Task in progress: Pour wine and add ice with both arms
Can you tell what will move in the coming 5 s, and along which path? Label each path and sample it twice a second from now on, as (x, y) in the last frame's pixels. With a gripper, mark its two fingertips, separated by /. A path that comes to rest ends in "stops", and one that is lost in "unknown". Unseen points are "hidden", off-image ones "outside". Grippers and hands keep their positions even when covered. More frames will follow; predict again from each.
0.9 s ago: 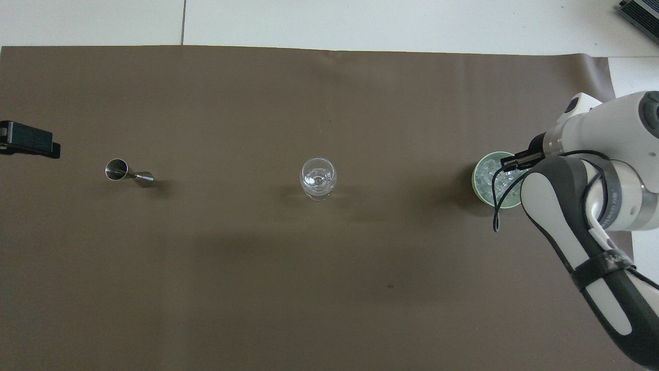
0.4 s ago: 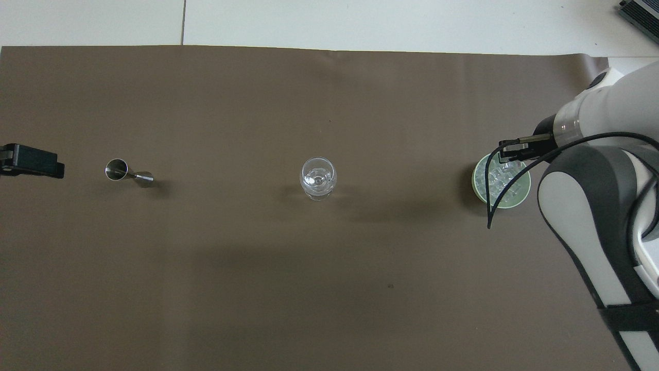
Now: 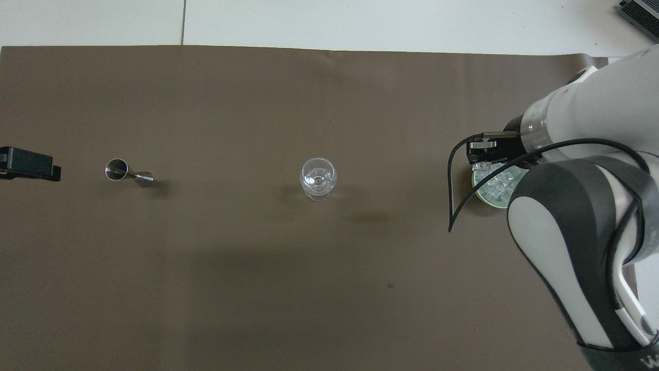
clear ice cube: (482, 168) (433, 172) (380, 168) (349, 163) (324, 163) (314, 173) (314, 177) stops
robot's left gripper: (54, 173)/outside (46, 175)/outside (39, 176)/outside stops
robot's right gripper: (488, 158)/(474, 158) (441, 165)/(427, 163) (389, 161)/(376, 157) (347, 160)/(334, 155) (331, 154)/(318, 149) (323, 163)/(310, 159) (321, 168)/(309, 164) (321, 168)/(309, 164) (321, 168)/(308, 164) (326, 169)/(304, 163) (349, 156)/(305, 141)

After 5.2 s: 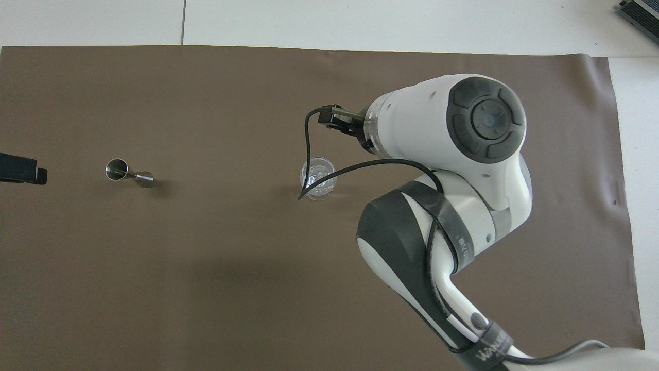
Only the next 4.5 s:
robot's left gripper: (39, 176)/outside (39, 176)/outside (39, 176)/outside (39, 176)/outside (39, 176)/outside (39, 176)/outside (47, 177)/outside (40, 183)/outside (51, 184)/outside (52, 188)/outside
robot's right gripper: (373, 140)/(328, 124) (450, 116)/(403, 104) (533, 110)/(481, 100) (594, 150)/(535, 142) (654, 184)/(593, 175) (648, 186)/(588, 177) stops

